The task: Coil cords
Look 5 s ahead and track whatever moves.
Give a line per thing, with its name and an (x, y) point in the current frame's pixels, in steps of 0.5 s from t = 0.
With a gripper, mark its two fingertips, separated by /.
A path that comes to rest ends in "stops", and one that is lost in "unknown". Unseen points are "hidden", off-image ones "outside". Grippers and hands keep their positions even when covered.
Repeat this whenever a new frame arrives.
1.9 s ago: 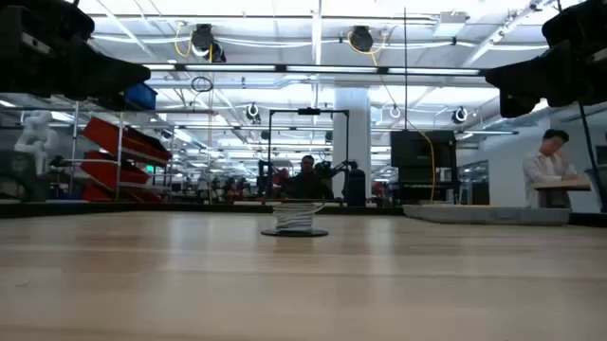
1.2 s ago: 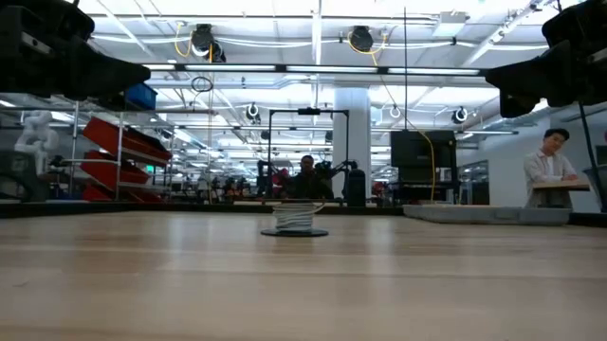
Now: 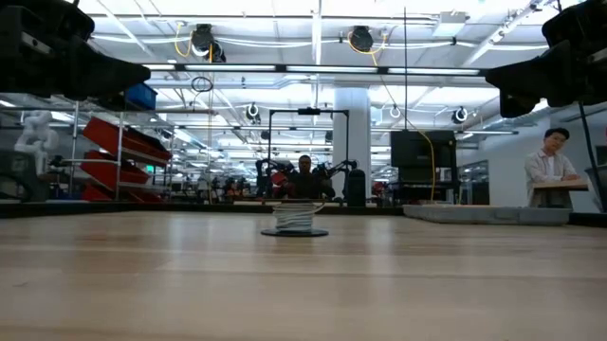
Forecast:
left gripper: (149, 74)/(147, 71) (149, 74)/(147, 71) (149, 74)/(147, 71) (149, 74)/(147, 71) (149, 74)/(147, 71) (149, 73)/(147, 70) (149, 72)/(147, 69) (147, 31)/(145, 28) outside outside outside

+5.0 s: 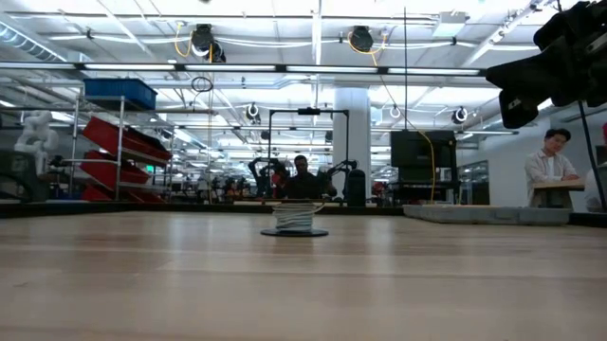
black spool of white cord: (295, 219) (295, 219) (295, 219) (295, 219) (295, 219) (295, 219) (296, 219) (297, 219) (300, 211) (313, 178) (326, 128)
left gripper: outside (273, 3)/(269, 0) outside outside outside (254, 200)/(268, 189) (265, 207)/(280, 191) (276, 213)/(292, 193) (288, 202)/(297, 190) (300, 159)/(303, 153) (307, 107)/(309, 100)
right gripper: (487, 77)/(487, 72) (494, 30)/(496, 26) outside outside outside (438, 107)/(439, 101) (437, 96)/(438, 90) (437, 86)/(438, 79) (437, 81)/(438, 75) (428, 80)/(429, 73) (412, 71)/(412, 64)

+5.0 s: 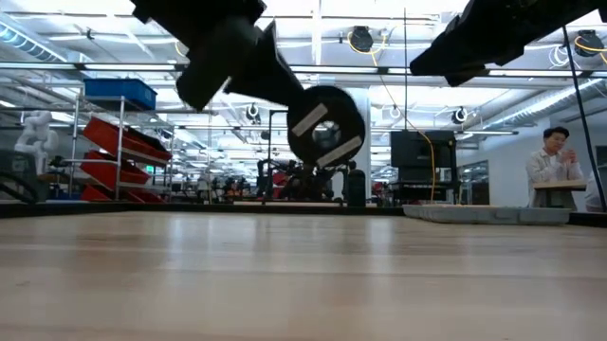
black spool of white cord: (326, 128) (369, 91) (374, 90) (389, 55) (399, 7) (393, 5) (393, 1) (393, 6) (394, 32) (392, 43) (386, 36)
left gripper: (307, 107)/(309, 100) (341, 74)/(343, 67) (345, 71)/(347, 64) (361, 41)/(363, 33) (371, 3)/(373, 0) (365, 2)/(367, 0) outside outside outside outside outside
right gripper: (412, 71)/(412, 64) (391, 68)/(392, 59) (404, 64)/(405, 57) (416, 68)/(417, 61) (415, 65)/(415, 59) (396, 37)/(404, 37) (395, 22)/(405, 25) (401, 24)/(405, 23) (412, 41)/(414, 37) (417, 44)/(418, 38) (409, 33)/(410, 26)

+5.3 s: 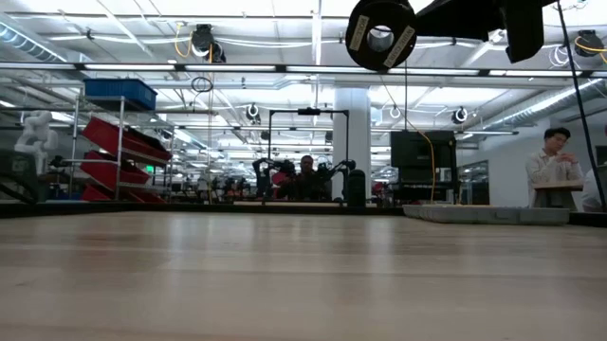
black spool of white cord: (381, 34) (372, 53) (368, 60) (367, 62) (364, 65) (356, 70) (358, 93) (357, 92) (357, 92) (359, 137) (356, 145)
left gripper: outside outside outside outside (367, 17)/(372, 8) (362, 33)/(366, 27) (357, 72)/(359, 66) (357, 72)/(359, 66) (357, 72)/(359, 66) (336, 92)/(340, 86) (332, 94)/(336, 88)
right gripper: (404, 31)/(405, 25) (397, 53)/(398, 47) (394, 61)/(395, 54) (392, 64)/(393, 57) (389, 68)/(390, 61) (380, 76)/(380, 69) (380, 81)/(379, 75) (380, 81)/(379, 74) (379, 81)/(378, 74) (381, 121)/(379, 115) (378, 129)/(376, 123)

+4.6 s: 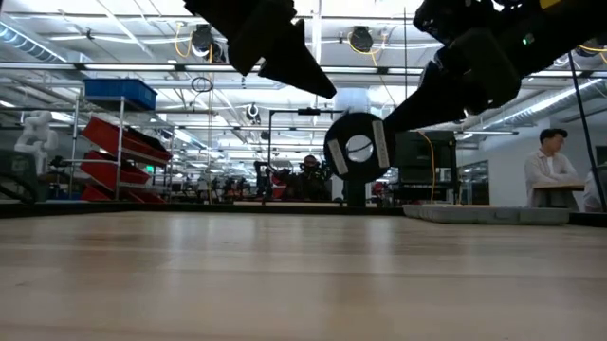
left gripper: (331, 97)/(335, 91) (332, 93)/(336, 87) (339, 96)/(342, 89) (346, 110)/(350, 104) (348, 116)/(352, 110) (345, 116)/(349, 111) (337, 55)/(341, 48) outside outside outside outside

